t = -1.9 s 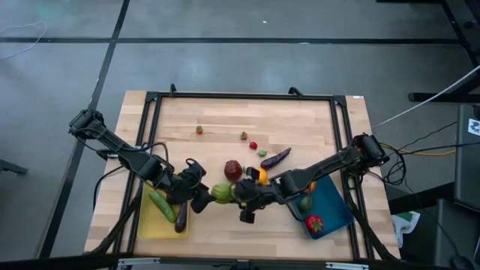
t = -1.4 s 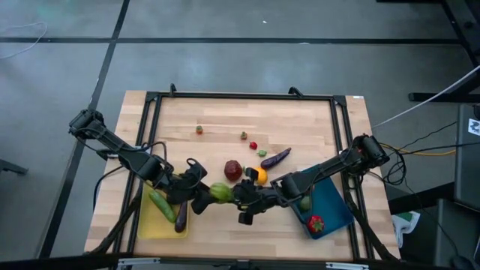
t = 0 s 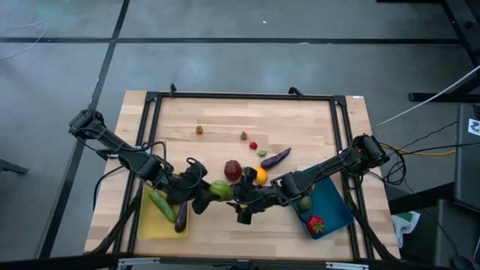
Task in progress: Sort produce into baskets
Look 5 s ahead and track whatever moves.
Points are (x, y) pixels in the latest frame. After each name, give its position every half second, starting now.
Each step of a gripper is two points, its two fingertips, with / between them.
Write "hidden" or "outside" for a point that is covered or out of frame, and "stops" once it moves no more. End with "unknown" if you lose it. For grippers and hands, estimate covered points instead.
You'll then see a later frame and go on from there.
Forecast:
green chayote: (221, 191) (203, 189) (176, 181) (170, 180) stops
robot's left gripper: (215, 188)/(220, 197) (198, 188)/(203, 197) (167, 174)/(174, 183) (163, 171)/(170, 181) (161, 171)/(168, 180) (157, 173)/(166, 185) (164, 176)/(173, 187) (196, 166)/(203, 177) (192, 130)/(204, 136) (198, 123)/(210, 128) (196, 127)/(208, 132)
robot's right gripper: (227, 203)/(230, 187) (235, 205)/(236, 189) (239, 203)/(240, 188) (239, 203)/(240, 188) (239, 203)/(240, 188) (239, 203)/(240, 188) (251, 192)/(252, 176) (268, 165)/(270, 149) (268, 155)/(270, 141) stops

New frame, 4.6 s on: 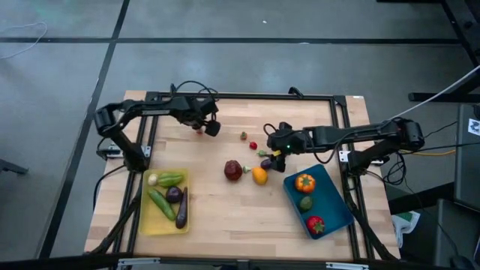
cherry tomato: (199, 130) (199, 130) (199, 130) hidden hidden hidden hidden (251, 150) stops
robot's left gripper: (198, 125)/(210, 130) (196, 126)/(208, 131) (192, 131)/(204, 134) (196, 130)/(207, 133) (200, 132)/(205, 134) (220, 144)/(224, 147) (242, 153)/(243, 155) (253, 154)/(253, 156) stops
robot's right gripper: (265, 155)/(268, 141) (265, 155)/(268, 141) (265, 155)/(268, 142) (265, 155)/(268, 142) (265, 155)/(268, 142) (261, 154)/(264, 140) (252, 159)/(252, 144) (251, 161)/(252, 146) (250, 160)/(252, 145) (250, 162)/(251, 146) (249, 158)/(250, 148)

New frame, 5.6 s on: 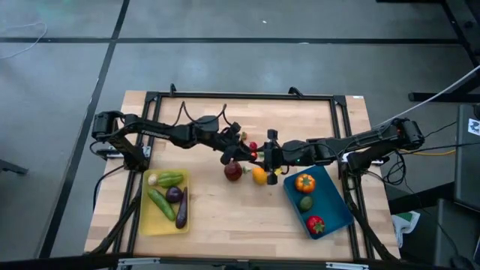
cherry tomato: (253, 154) (267, 166) hidden hidden hidden hidden hidden hidden hidden hidden hidden
robot's left gripper: (256, 155)/(255, 159) (253, 157)/(252, 164) (252, 156)/(252, 163) (253, 150)/(254, 157) (253, 141)/(255, 149) (243, 123)/(249, 130) (240, 124)/(247, 130) (240, 130)/(247, 135) (240, 135)/(247, 140) (244, 136)/(250, 140) (247, 138)/(251, 140)
robot's right gripper: (249, 160)/(249, 152) (265, 170)/(265, 162) (300, 189)/(299, 182) (302, 190)/(300, 183) (301, 189)/(299, 179) (301, 191)/(299, 177) (300, 191)/(297, 177) (294, 194)/(291, 179) (286, 196)/(283, 181) (286, 196)/(283, 181) (283, 190)/(282, 174)

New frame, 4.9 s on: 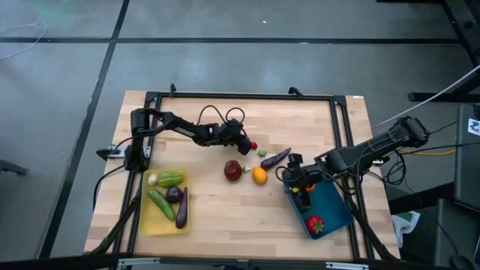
small strawberry: hidden (253, 141) (259, 151) (263, 160) (264, 161) (264, 162) (264, 163) (267, 168) (270, 174) hidden hidden
robot's left gripper: (246, 138)/(249, 140) (254, 142)/(256, 145) (261, 154)/(261, 157) (264, 162)/(264, 164) (265, 165)/(264, 167) (265, 164)/(264, 167) (265, 164)/(264, 167) (265, 163)/(263, 169) (263, 165)/(262, 172) stops
robot's right gripper: (284, 192)/(282, 177) (277, 175)/(279, 160) (266, 174)/(267, 158) (264, 172)/(265, 156) (262, 172)/(263, 156) (263, 169)/(263, 159) (263, 169)/(263, 161) (263, 171)/(263, 163) (276, 180)/(275, 173) (298, 190)/(296, 183) (297, 190)/(296, 183)

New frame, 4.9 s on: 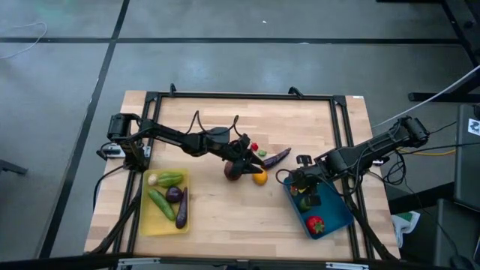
robot's left gripper: (264, 165)/(262, 172) (258, 169)/(257, 177) (257, 166)/(256, 176) (256, 166)/(255, 175) (252, 159)/(252, 170) (250, 159)/(252, 170) (248, 164)/(250, 174) (240, 165)/(242, 175) (246, 163)/(248, 173) (245, 164)/(246, 171) (248, 162)/(249, 166)
robot's right gripper: (297, 190)/(296, 183) (297, 190)/(296, 183) (299, 192)/(299, 185) (299, 193)/(299, 185) (298, 194)/(298, 180) (299, 194)/(298, 180) (291, 195)/(291, 181) stops

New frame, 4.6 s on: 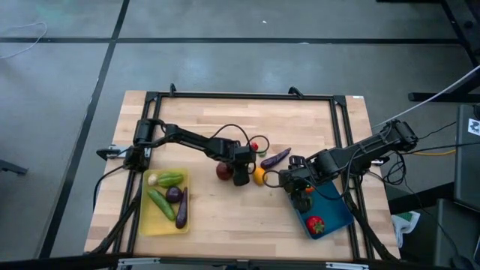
robot's left gripper: (245, 164)/(246, 169) (246, 161)/(247, 165) (217, 162)/(217, 167) (193, 174)/(193, 179) (171, 182)/(170, 187) (171, 177)/(169, 187) (176, 173)/(176, 185) (206, 166)/(206, 178) (208, 164)/(208, 176) stops
robot's right gripper: (289, 196)/(288, 181) (288, 196)/(287, 182) (286, 197)/(285, 182) (285, 197)/(284, 182) (285, 197)/(284, 182) (282, 197)/(281, 182) (268, 178)/(275, 166) (258, 177)/(266, 167) (255, 180)/(263, 170) stops

